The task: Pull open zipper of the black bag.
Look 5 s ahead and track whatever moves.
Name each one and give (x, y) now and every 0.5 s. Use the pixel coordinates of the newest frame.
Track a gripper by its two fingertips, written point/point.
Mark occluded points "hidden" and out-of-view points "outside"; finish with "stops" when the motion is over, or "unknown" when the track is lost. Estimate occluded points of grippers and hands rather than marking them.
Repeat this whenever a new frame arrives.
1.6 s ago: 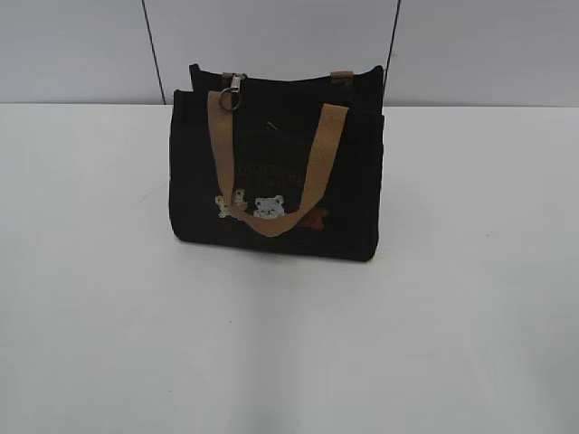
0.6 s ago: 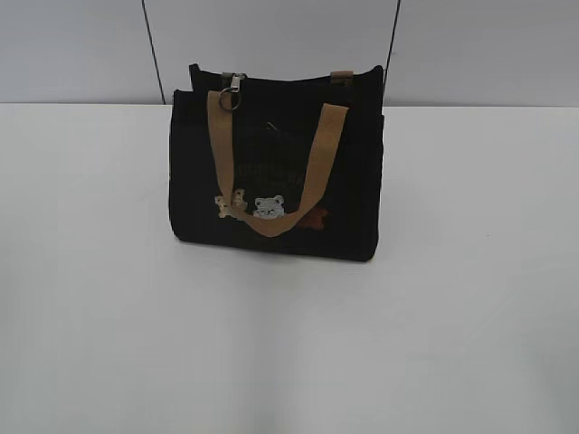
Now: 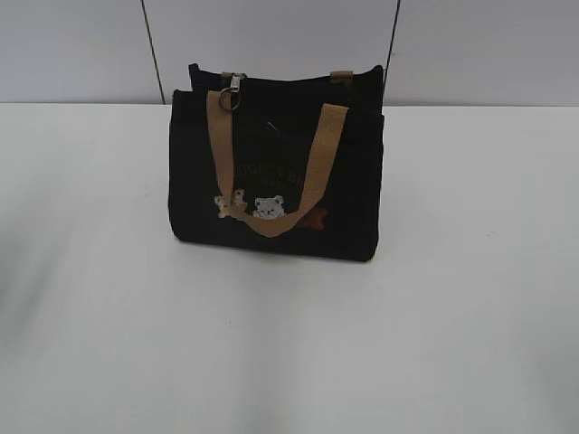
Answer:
robot's left gripper: outside (4, 140)/(33, 138) (49, 112)/(72, 115) (127, 128)/(138, 139) (167, 139)/(181, 156) (193, 159)/(200, 168) (199, 164)/(199, 165) stops
robot's right gripper: outside outside outside outside outside outside outside outside (569, 305)/outside (423, 170)/(448, 128) (267, 126)/(293, 100)

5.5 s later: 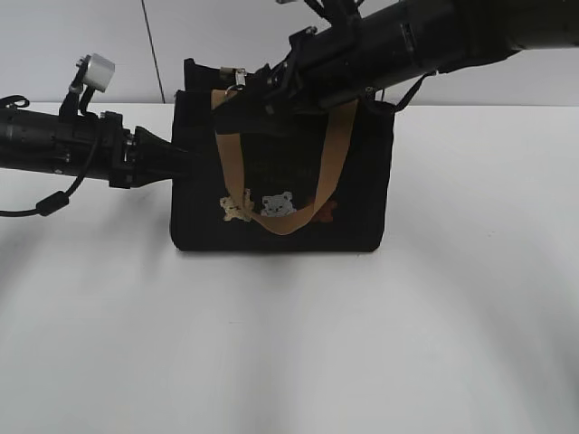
robot's right gripper: (216, 121)/(244, 100) (222, 114)/(252, 94) (221, 120)/(246, 106) (217, 107)/(241, 95) (218, 114)/(242, 102) (221, 99)/(238, 93) (226, 97)/(235, 94) (226, 99)/(235, 96) (235, 101)/(240, 99) (240, 99)/(240, 99) (247, 92)/(247, 92)

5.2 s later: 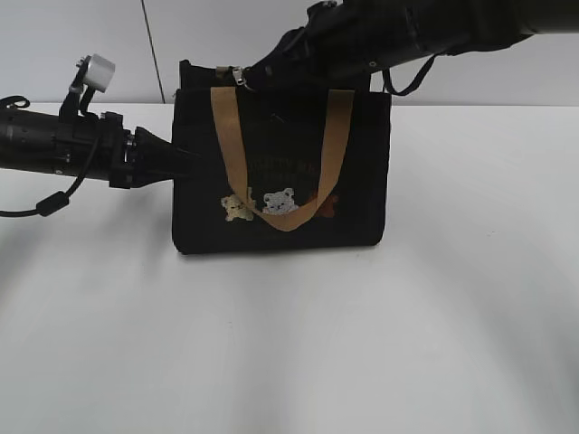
metal zipper pull with ring: (245, 80) (294, 73) (353, 73) (382, 78) (351, 93) stops
robot's left gripper: (201, 165)/(201, 166) (203, 167)/(203, 167) (204, 167)/(204, 167) (203, 168)/(204, 169) (195, 172)/(199, 173) (155, 153)/(172, 161) (92, 169)/(114, 181) outside/(5, 165) outside outside outside
robot's right gripper: (254, 82)/(254, 82) (301, 66)/(301, 66) (379, 69)/(379, 69) (413, 73)/(413, 73) (396, 75)/(426, 67) (401, 88)/(434, 78) (433, 157)/(470, 138) (507, 194)/(550, 166) outside outside outside

